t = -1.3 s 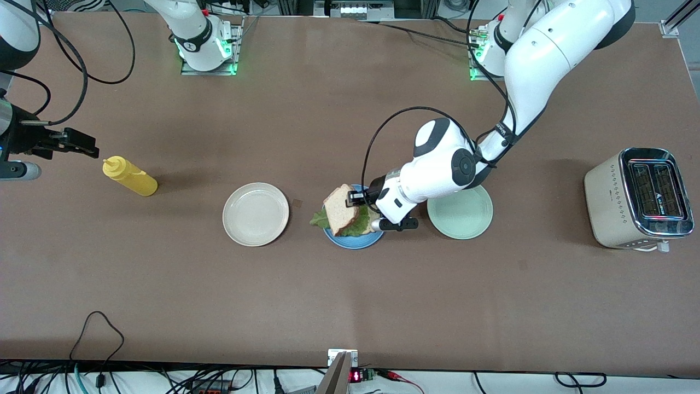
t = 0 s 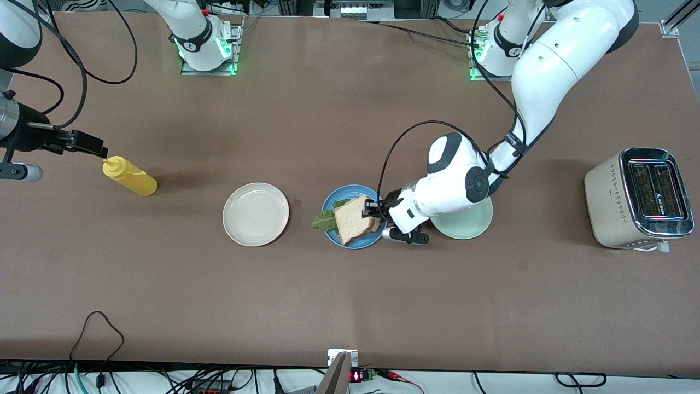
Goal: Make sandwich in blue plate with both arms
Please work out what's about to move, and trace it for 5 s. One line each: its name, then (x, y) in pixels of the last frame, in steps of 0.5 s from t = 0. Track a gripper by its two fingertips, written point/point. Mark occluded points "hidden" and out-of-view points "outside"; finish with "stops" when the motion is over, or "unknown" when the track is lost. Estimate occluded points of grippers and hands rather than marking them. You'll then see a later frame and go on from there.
slice of bread: (354, 220) (348, 207) (349, 203) (350, 205) (351, 208) (354, 209) stops
robot's left gripper: (362, 214)/(365, 215) (354, 202)/(357, 203) (354, 198)/(357, 199) (355, 201)/(358, 202) (359, 207)/(364, 208) (358, 212)/(378, 215) (360, 219)/(382, 222) (389, 226)/(412, 231) (449, 243)/(477, 250) (504, 245)/(537, 252) (559, 233)/(601, 239)

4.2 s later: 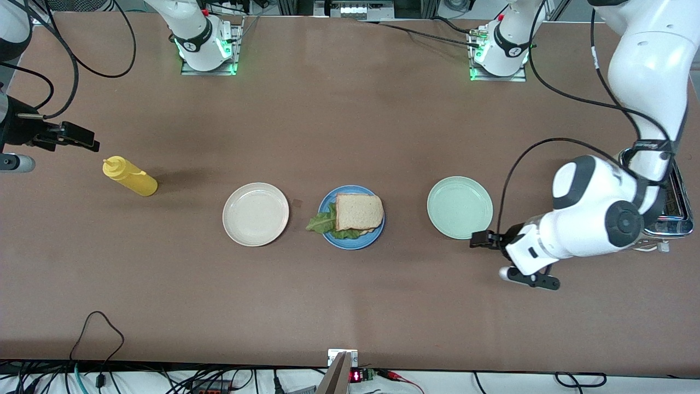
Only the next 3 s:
robot's left gripper: (472, 244)/(502, 251) (528, 248)/(565, 255) (562, 230)/(606, 236) (565, 223)/(609, 225) (595, 196)/(641, 197) (590, 155)/(634, 156) (588, 145)/(631, 146)

